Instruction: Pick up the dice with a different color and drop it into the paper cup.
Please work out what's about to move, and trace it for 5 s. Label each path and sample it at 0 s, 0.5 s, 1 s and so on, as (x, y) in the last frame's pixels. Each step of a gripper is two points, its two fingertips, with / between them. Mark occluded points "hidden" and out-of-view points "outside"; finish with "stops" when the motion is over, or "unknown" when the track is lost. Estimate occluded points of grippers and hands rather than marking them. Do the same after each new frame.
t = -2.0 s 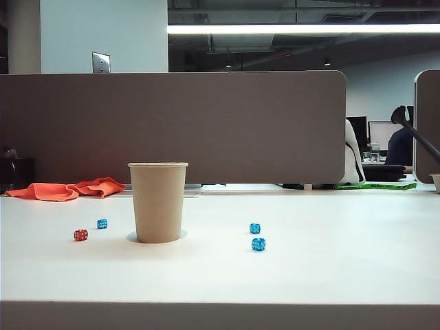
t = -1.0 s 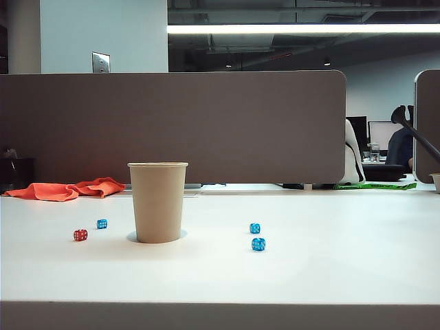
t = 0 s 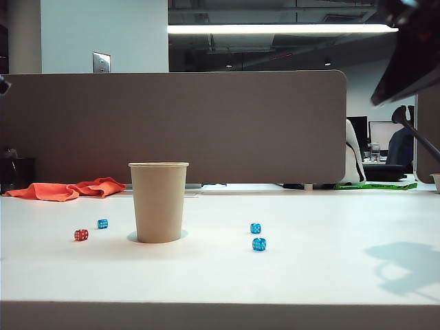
robot's left gripper: (1, 88)/(1, 88) outside outside outside (13, 143)/(15, 145) (26, 159)/(25, 163) (58, 181)/(57, 186) (64, 187)/(66, 193) (66, 201)/(71, 205) (69, 200)/(74, 204) (68, 214)/(74, 219)
robot's right gripper: (375, 101)/(375, 101) (350, 116)/(350, 116) (346, 110)/(346, 110) (345, 110)/(345, 110) (330, 115)/(330, 115) stops

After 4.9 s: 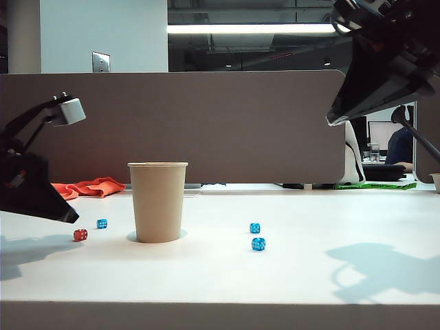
red die: (80, 235) (80, 235) (80, 235) (80, 235) (80, 235) (80, 235) (80, 235) (80, 235) hidden (80, 235) (85, 221)
robot's left gripper: (68, 213)/(74, 218) (71, 214)/(77, 219) (71, 214)/(77, 220) (75, 209)/(81, 214) (74, 219)/(80, 224) (74, 223)/(80, 228) (76, 229)/(83, 234) (79, 226)/(86, 232) (79, 231)/(86, 236) (80, 236)/(85, 239) (84, 232)/(87, 233)
robot's right gripper: (331, 117)/(331, 117) (330, 120)/(330, 120) (329, 132)/(329, 132) stops

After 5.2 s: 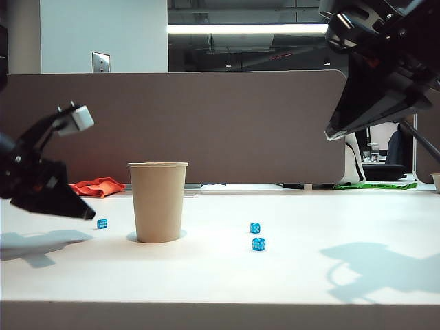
red die: (87, 214) (94, 147) (142, 117) (153, 134) (153, 139) hidden hidden hidden hidden hidden hidden
robot's left gripper: (88, 215)/(91, 216) (96, 147)/(99, 148) (150, 119)/(153, 119) (157, 136)/(160, 136) (155, 143)/(159, 143) (153, 135)/(160, 132) (158, 126)/(158, 126) (86, 79)/(87, 79) (9, 41)/(9, 41) outside outside
robot's right gripper: (329, 132)/(329, 132) (329, 131)/(329, 131) (329, 131)/(329, 131) (329, 131)/(329, 131) (329, 132)/(329, 132) (329, 132)/(329, 132) (328, 130)/(328, 130) (336, 86)/(336, 86) (430, 63)/(430, 63) outside outside

